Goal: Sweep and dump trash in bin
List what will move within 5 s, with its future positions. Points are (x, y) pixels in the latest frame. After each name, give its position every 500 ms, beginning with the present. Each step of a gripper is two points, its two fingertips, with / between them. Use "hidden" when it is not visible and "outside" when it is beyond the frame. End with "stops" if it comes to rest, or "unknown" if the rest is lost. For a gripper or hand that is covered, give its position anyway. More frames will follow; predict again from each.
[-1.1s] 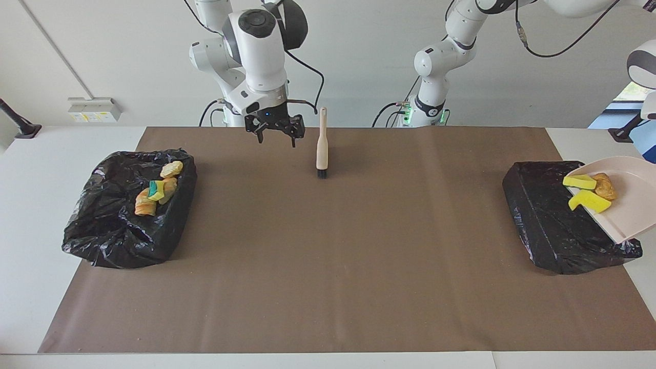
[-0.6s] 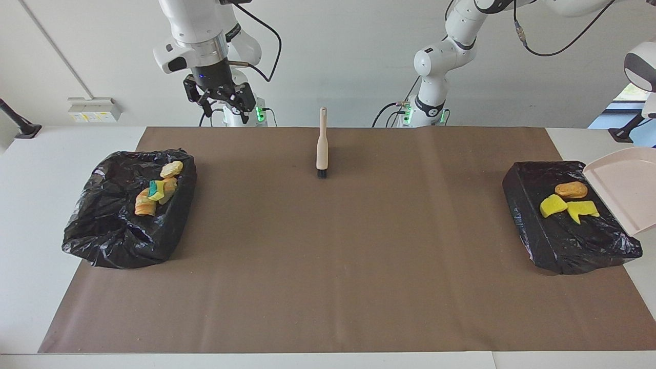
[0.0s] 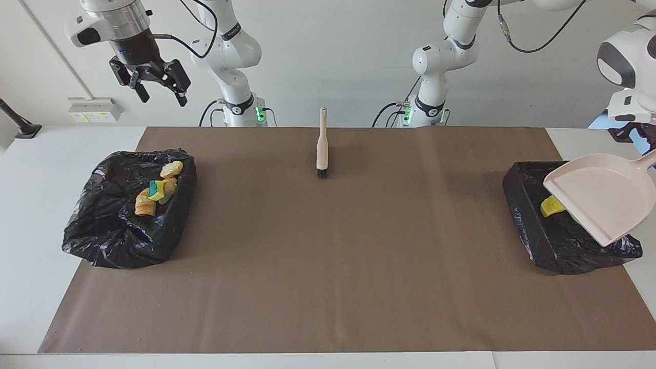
pink dustpan: (605, 195) (524, 218) (440, 229) (378, 233) (335, 238) (325, 242) stops
robot's left gripper: outside (556, 171)/(568, 177) (453, 179)/(464, 183) (364, 190)/(375, 191) (332, 195)/(342, 195) (322, 202)/(331, 203) (316, 203)/(341, 204) (353, 197)/(384, 199) (433, 160)/(469, 164) (496, 117)/(536, 120) (511, 106)/(552, 110)

